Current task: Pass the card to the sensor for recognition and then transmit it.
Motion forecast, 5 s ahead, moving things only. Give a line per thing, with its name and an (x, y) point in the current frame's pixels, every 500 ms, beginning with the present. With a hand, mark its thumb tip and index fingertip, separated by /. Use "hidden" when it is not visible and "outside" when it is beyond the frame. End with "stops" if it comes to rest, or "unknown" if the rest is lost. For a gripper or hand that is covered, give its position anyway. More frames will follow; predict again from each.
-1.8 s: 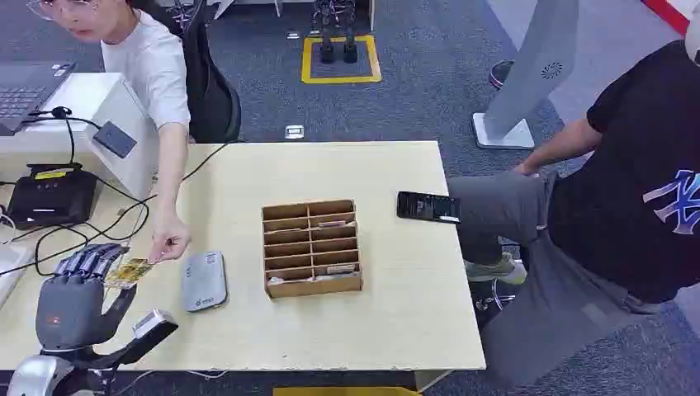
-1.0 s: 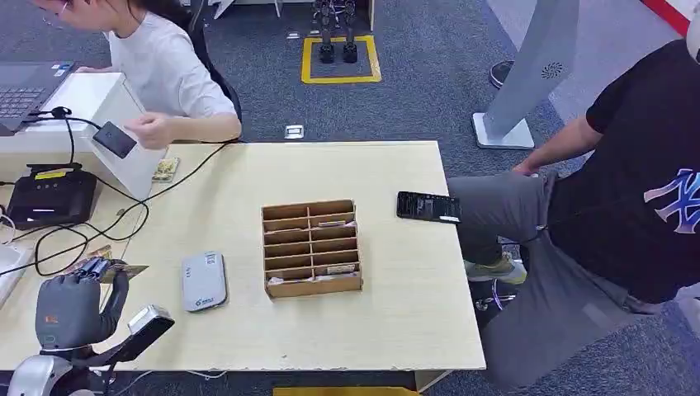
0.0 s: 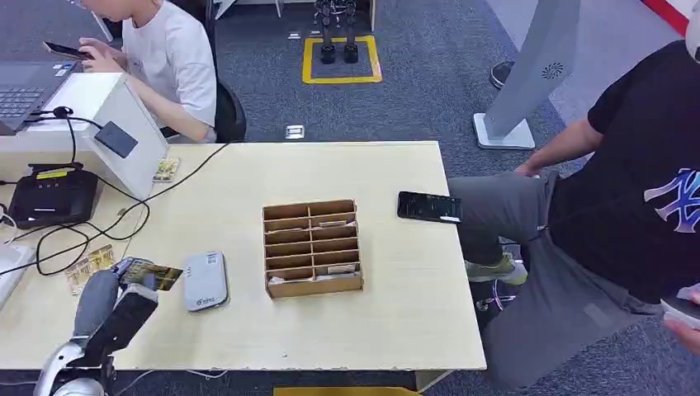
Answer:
gold patterned card: (156, 275) (176, 265) (178, 263) (178, 259) (176, 257) (175, 257) (176, 258) (177, 259) (181, 265) (185, 269) (187, 271)
white and grey handheld controller: (688, 313) (668, 316) (662, 325) (659, 325) (652, 328) (641, 330) (632, 333) (626, 337) (621, 338) (616, 337) (611, 344)
left robot hand: (149, 278)/(142, 263) (166, 269)/(159, 253) (166, 267)/(157, 252) (167, 264)/(157, 248) (165, 260)/(156, 245) (165, 259)/(156, 245) (166, 260)/(157, 246) (167, 262)/(159, 247) (171, 268)/(166, 252) (175, 272)/(172, 256) (178, 275)/(173, 258)
right hand of person in white: (87, 50)/(80, 49) (83, 53)/(70, 49) (83, 58)/(69, 65) stops
left hand of person in white: (82, 40)/(72, 53) (63, 43)/(59, 53) stops
right hand of person in black: (690, 294)/(665, 319) (664, 298)/(642, 325) (654, 308)/(637, 338) (650, 308)/(633, 338) (643, 311)/(626, 339) (633, 312)/(616, 340) (624, 315)/(608, 343) (617, 320)/(603, 349) (612, 321)/(598, 349) (607, 321)/(593, 348) (601, 327)/(588, 355)

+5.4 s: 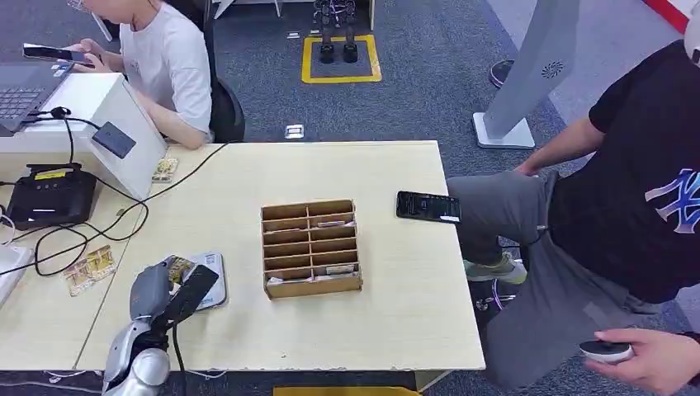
gold patterned card: (189, 273) (189, 276) (189, 277) (189, 279) (201, 275) (212, 264) (186, 219) (161, 174) (169, 169) (178, 162) (173, 161)
grey card reader: (203, 281) (203, 283) (203, 283) (203, 283) (211, 279) (220, 275) stops
dark smartphone: (57, 54) (85, 47) (114, 41) (143, 37) (153, 37) (153, 41) (156, 74) (159, 108) (145, 101) (125, 78) (109, 72)
white and grey handheld controller: (607, 351) (609, 353) (626, 337) (653, 309) (662, 286) (616, 273) (577, 263) (549, 255) (549, 252) (584, 237) (628, 220)
left robot hand: (182, 277)/(175, 259) (185, 278)/(177, 263) (187, 279)/(179, 265) (188, 280)/(180, 267) (198, 275)/(189, 265) (207, 264)/(194, 256) (183, 219)/(173, 211) (162, 176)/(155, 166) (173, 175)/(170, 165) (189, 182)/(176, 151) (203, 191)/(172, 131)
right hand of person in white: (87, 56)/(71, 66) (116, 46)/(93, 53) (140, 37)/(119, 46) (163, 30)/(147, 42) (172, 35)/(159, 43) (177, 41)/(160, 47) (174, 78)/(161, 87) (173, 127)/(166, 140) (185, 165)/(182, 178) (190, 157)/(191, 166) (182, 148)/(184, 155)
left hand of person in white: (67, 47)/(60, 58) (93, 40)/(84, 50) (120, 35)/(109, 44) (146, 30)/(137, 40) (153, 31)/(137, 38) (154, 35)/(135, 42) (150, 61)/(138, 71) (148, 89)/(141, 100) (139, 88)/(131, 94) (121, 69)/(114, 75) (117, 61)/(106, 68)
right hand of person in black: (596, 334)/(585, 362) (597, 337)/(588, 366) (620, 322)/(602, 347) (658, 295)/(622, 312) (671, 272)/(629, 288) (608, 254)/(590, 274) (576, 251)/(556, 264) (559, 250)/(530, 255) (559, 247)/(529, 251) (594, 234)/(560, 236) (638, 220)/(602, 217)

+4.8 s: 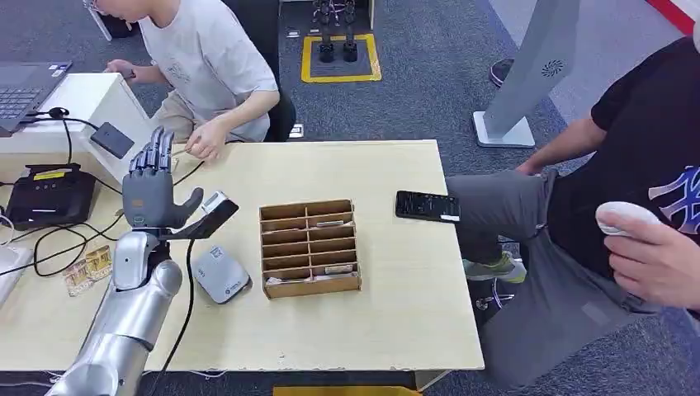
gold patterned card: (179, 154) (167, 168) stops
dark smartphone: (118, 74) (100, 67) (98, 55) (109, 42) (123, 30) (131, 28) (133, 32) stops
white and grey handheld controller: (628, 220) hidden hidden (693, 235) (680, 228) (663, 225) (652, 229) (640, 231) (633, 228) (626, 224) (619, 220)
left robot hand: (199, 191)/(170, 131) (209, 201)/(178, 138) (217, 253)/(200, 181) (220, 309)/(217, 239) (227, 339)/(232, 271) (241, 336)/(249, 272) (257, 323)/(265, 264) (269, 313)/(279, 258) (267, 316)/(278, 260) (273, 317)/(285, 261) (281, 318)/(294, 262)
right hand of person in white: (188, 148)/(191, 153) (174, 145)/(175, 154) (165, 119)/(167, 128) (140, 50)/(137, 65) (142, 20)/(135, 32) (151, 19)/(144, 28) (153, 21)/(147, 32) (154, 23)/(150, 35) stops
left hand of person in white: (117, 63)/(106, 69) (116, 56)/(103, 66) (112, 47)/(97, 59) (122, 38)/(109, 46) (132, 29)/(116, 34) (138, 26)/(121, 31) (141, 28)/(125, 35) (143, 29)/(128, 37) (142, 28)/(124, 33) (143, 28)/(127, 35) (143, 28)/(131, 39)
right hand of person in black: (638, 220)/(602, 217) outside outside (696, 229)/(665, 232) (685, 224)/(651, 224) (671, 223)/(635, 222) (659, 225)/(625, 227) (648, 227)/(614, 230) (641, 225)/(606, 227) (635, 221)/(600, 223) (630, 216)/(594, 220)

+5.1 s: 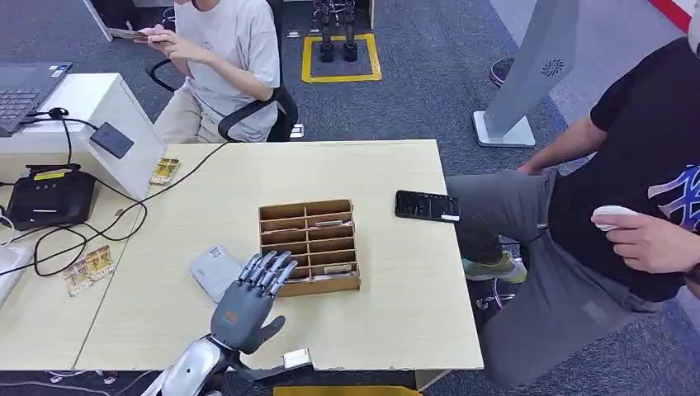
wooden card organizer: (312, 248) (312, 248) (312, 248) (312, 248) (312, 248) (312, 248) (310, 251) (305, 260) (302, 260) (293, 258) (291, 257)
white card: (290, 282) (290, 282) (290, 282) (290, 282) (290, 282) (290, 282) (288, 284) (281, 293) (271, 286) (173, 203) (125, 157)
dark smartphone: (136, 35) (138, 28) (139, 27) (139, 26) (139, 24) (139, 21) (142, 26) (143, 57) (158, 111) (155, 111) (152, 113)
white and grey handheld controller: (618, 219) (610, 228) (606, 228) (603, 230) (604, 231) (605, 232) (610, 236) (626, 244) hidden hidden hidden
left robot hand: (282, 318)/(295, 263) (290, 321)/(303, 264) (288, 318)/(301, 261) (286, 318)/(299, 261) (286, 319)/(299, 262) (286, 320)/(299, 263) (287, 307)/(295, 282) (285, 299)/(292, 290) (273, 290)/(277, 280) (168, 205)/(160, 190) (120, 161)/(110, 145)
right hand of person in white: (153, 27)/(148, 38) (154, 24)/(153, 34) (156, 18)/(153, 32) (159, 23)/(154, 33) (160, 24)/(154, 32) (161, 23)/(153, 30) (169, 26)/(161, 36) (167, 51)/(157, 60) (175, 108)/(174, 118) (183, 124)/(187, 144) (171, 134)/(174, 153)
left hand of person in white: (143, 28)/(132, 39) (144, 26)/(126, 30) (148, 26)/(130, 27) (148, 24)/(129, 27) (147, 21)/(129, 26) (147, 18)/(129, 24) (149, 28)/(135, 32) (145, 46)/(137, 59) (148, 98)/(151, 111) (143, 103)/(145, 115) (141, 104)/(144, 116)
right hand of person in black: (629, 216)/(593, 219) (620, 221)/(585, 228) (616, 221)/(581, 229) (613, 223)/(578, 230) (614, 224)/(580, 233) (616, 226)/(582, 235) (622, 228)/(588, 239) (637, 235)/(602, 246) outside outside outside

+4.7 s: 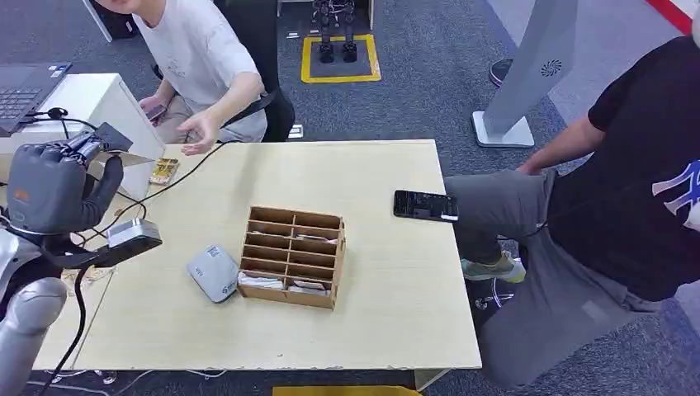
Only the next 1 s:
left robot hand: (115, 161)/(103, 143) (123, 161)/(116, 146) (131, 161)/(128, 149)
right hand of person in white: (179, 128)/(184, 151) (166, 138)/(167, 155) (153, 147)/(150, 158)

